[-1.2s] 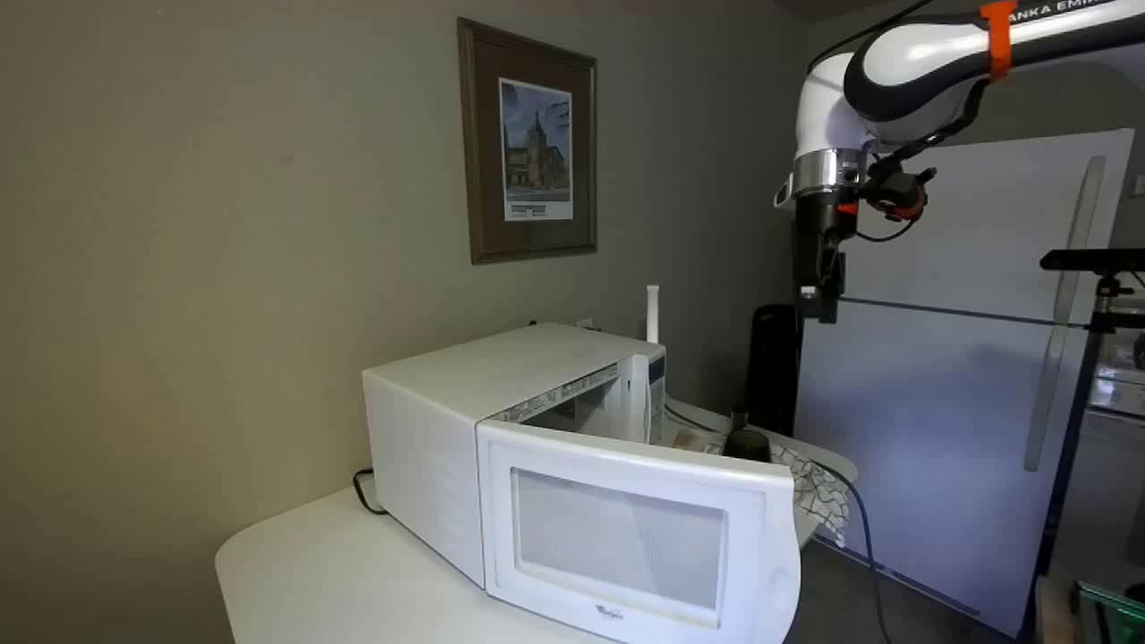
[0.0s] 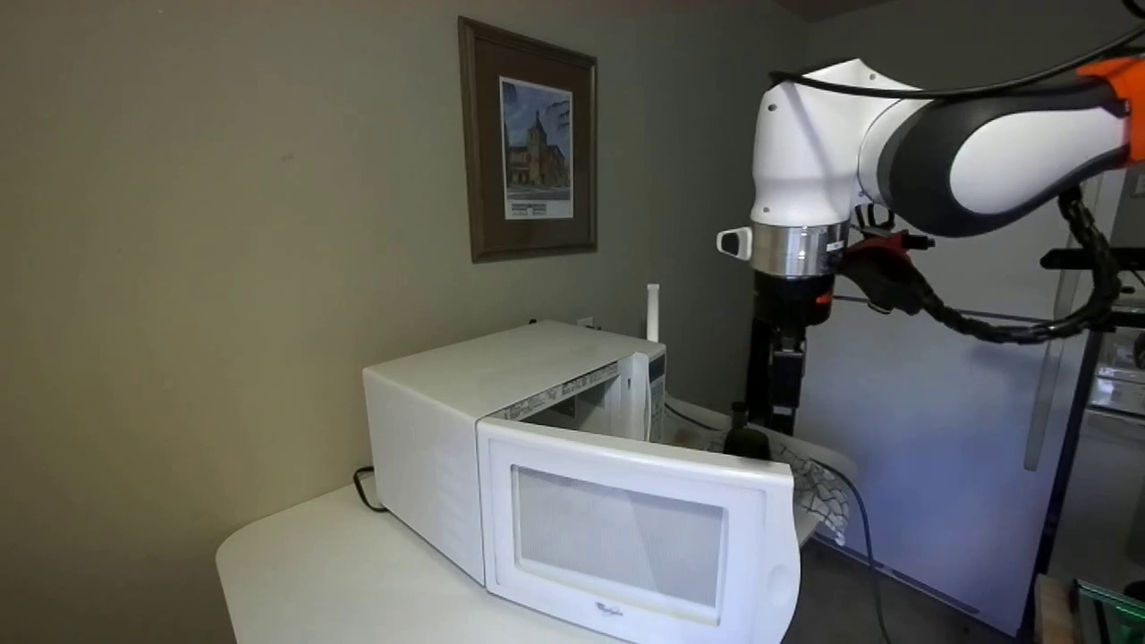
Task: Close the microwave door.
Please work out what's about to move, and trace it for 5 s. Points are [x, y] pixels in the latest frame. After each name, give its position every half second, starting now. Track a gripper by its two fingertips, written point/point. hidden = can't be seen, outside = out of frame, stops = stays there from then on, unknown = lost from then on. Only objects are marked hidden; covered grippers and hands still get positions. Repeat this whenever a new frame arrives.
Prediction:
white microwave door: [637, 542] [637, 542] [637, 542] [628, 526] [619, 508] [609, 490] [606, 487] [604, 485] [596, 481] [583, 473] [572, 466]
gripper: [782, 385]/[781, 426] [766, 394]/[778, 441] [736, 422]/[753, 475] [750, 428]/[770, 483] [742, 388]/[746, 434] [737, 383]/[733, 425] [734, 394]/[722, 431] [733, 412]/[716, 446] [710, 391]/[691, 420] [685, 382]/[662, 402] [639, 388]/[616, 401]

